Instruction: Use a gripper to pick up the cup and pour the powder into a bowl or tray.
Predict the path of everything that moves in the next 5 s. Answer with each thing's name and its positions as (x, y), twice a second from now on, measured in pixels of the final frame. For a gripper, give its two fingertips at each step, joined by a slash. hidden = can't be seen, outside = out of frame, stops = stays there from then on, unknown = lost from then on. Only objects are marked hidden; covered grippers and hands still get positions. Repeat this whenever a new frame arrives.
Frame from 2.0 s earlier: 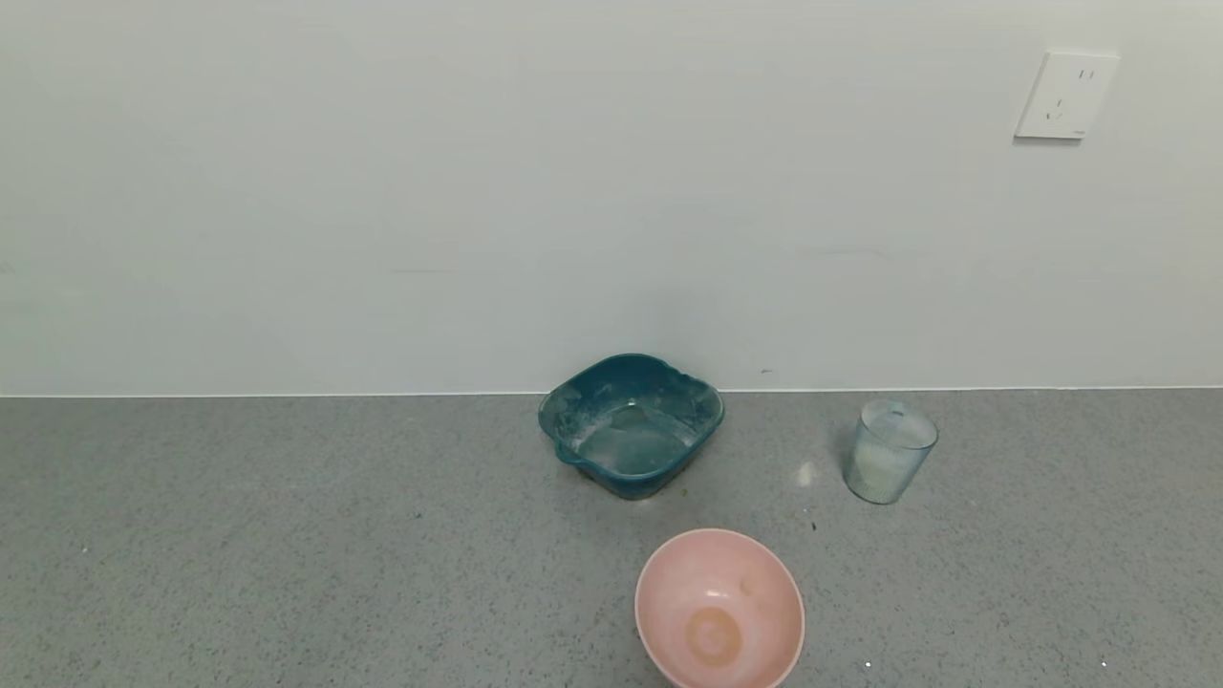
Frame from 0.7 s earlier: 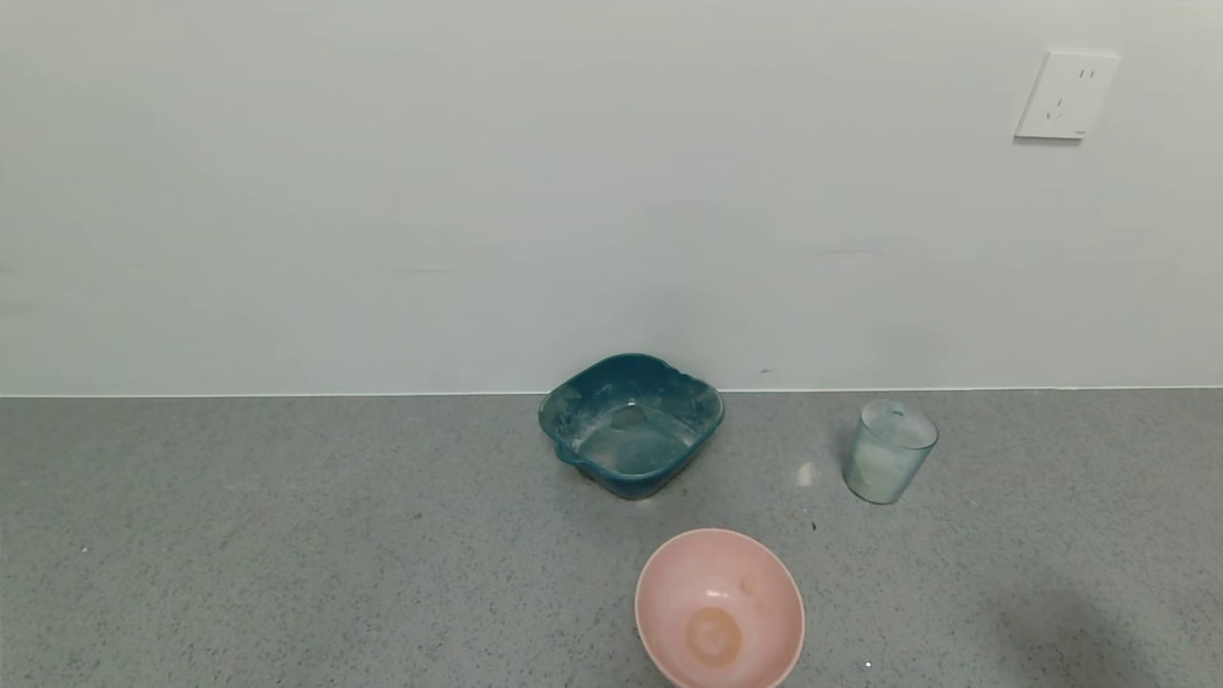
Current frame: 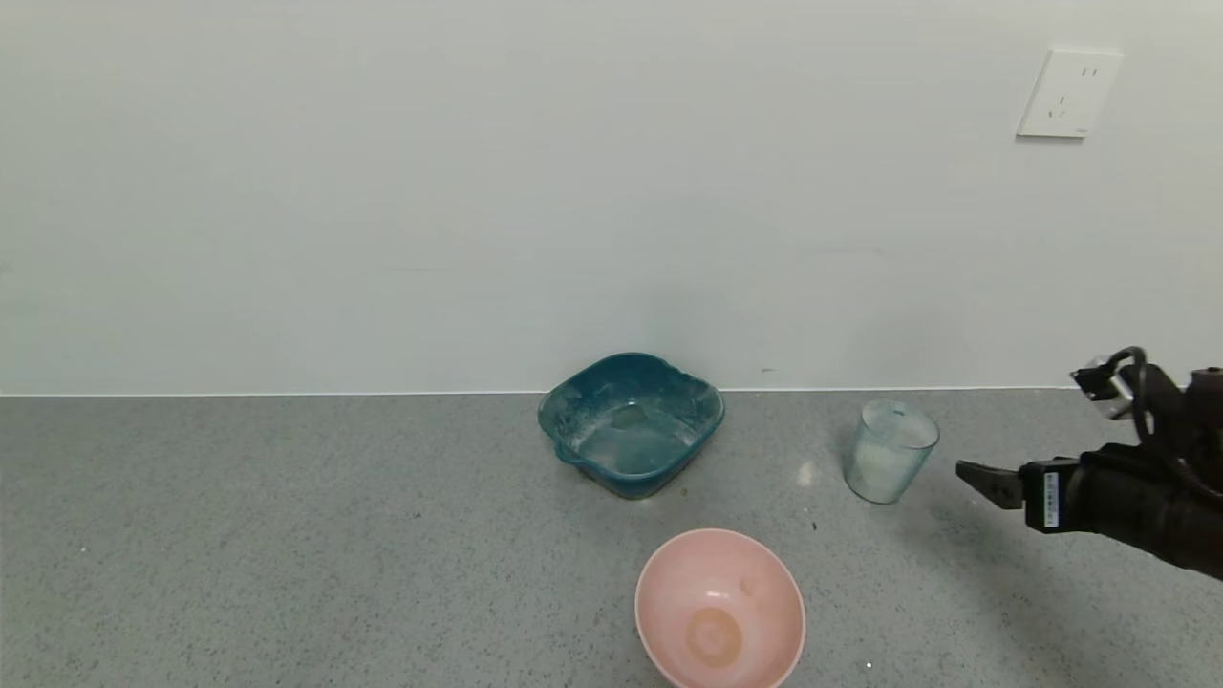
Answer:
clear plastic cup: (890, 451) (890, 451) (890, 451) (890, 451) (889, 451) (886, 448) (885, 445) (888, 439) (892, 418) (875, 400) (858, 381)
robot's right gripper: (967, 467)/(1059, 462) (890, 496)/(969, 487) (863, 485)/(938, 478) (849, 471)/(920, 464) (845, 453)/(916, 448) (845, 451)/(908, 446) (850, 451)/(904, 447) (853, 446)/(908, 442) (862, 426)/(920, 414) (852, 417)/(911, 388) (845, 397)/(900, 358)

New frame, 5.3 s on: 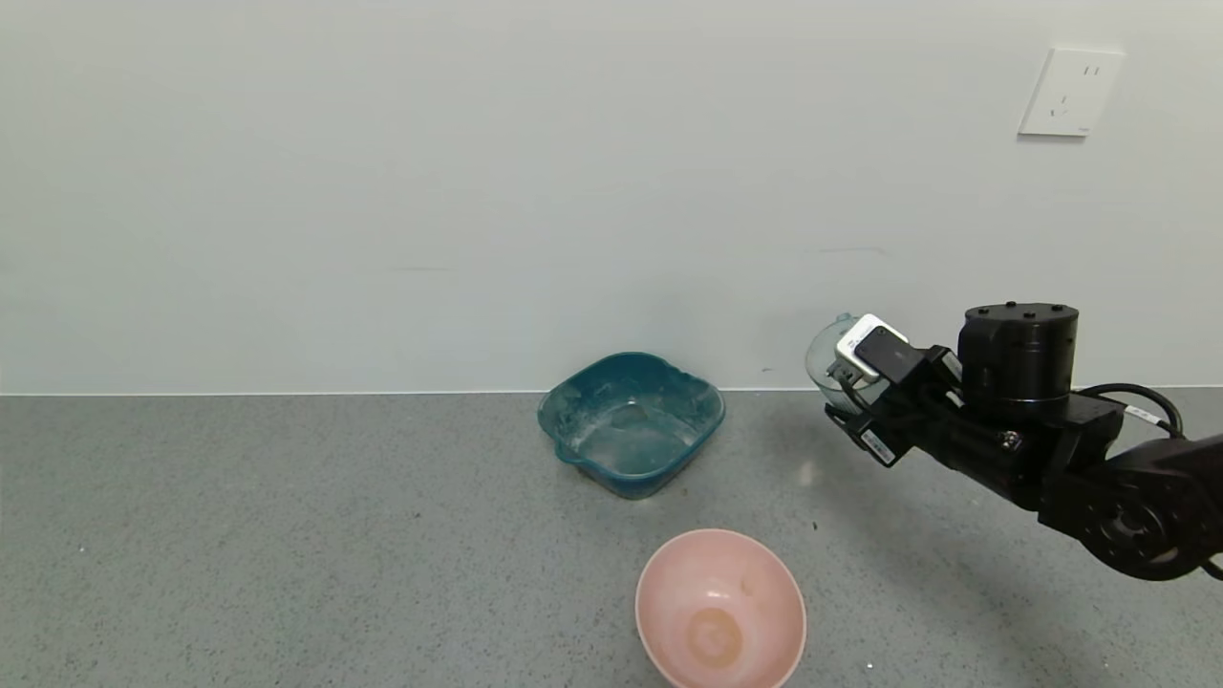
clear plastic cup: (847, 369) (805, 401) (784, 434) (781, 459) (784, 476) (785, 486) (786, 491) (787, 496) (785, 501) stops
robot's right gripper: (837, 404)/(888, 356) (802, 439)/(842, 380) (788, 470)/(813, 404) (796, 490)/(803, 420) (808, 500)/(802, 431) (812, 507)/(794, 439) (820, 500)/(790, 437) (817, 506)/(782, 444) (812, 516)/(774, 455) (808, 522)/(769, 463) (807, 523)/(767, 464)

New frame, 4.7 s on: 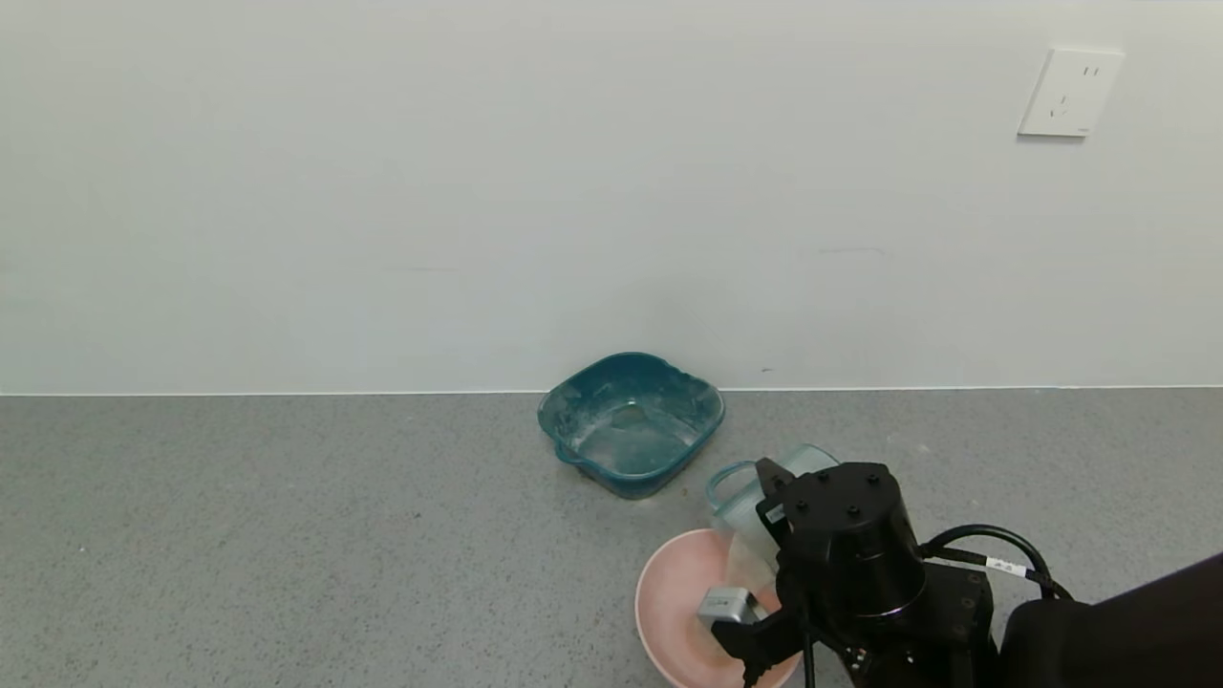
clear plastic cup: (780, 508) (783, 511) (786, 514) (791, 519) (802, 528) (828, 505) (864, 457) (878, 437) (887, 422) (867, 412) (848, 414)
robot's right gripper: (808, 523)/(768, 464) (807, 523)/(767, 464) (811, 523)/(772, 462) (810, 537)/(784, 470) (816, 556)/(814, 482) (836, 532)/(860, 462) (850, 487)/(905, 434) (868, 451)/(939, 429) (858, 430)/(924, 426) (831, 417)/(890, 415) (816, 418)/(872, 416)

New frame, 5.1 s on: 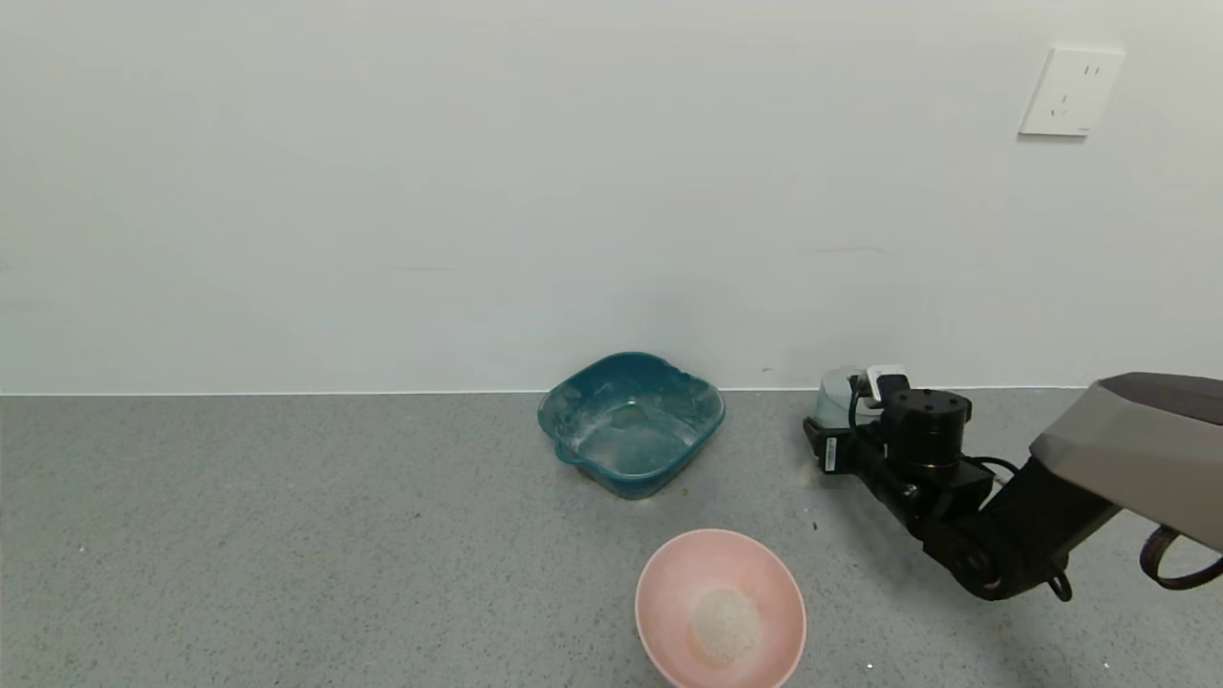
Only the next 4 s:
robot's right gripper: (814, 421)/(869, 418) (807, 435)/(860, 432) (803, 438)/(863, 434) (808, 449)/(875, 443) (849, 461)/(929, 449) (1009, 516)/(1116, 488) outside outside outside

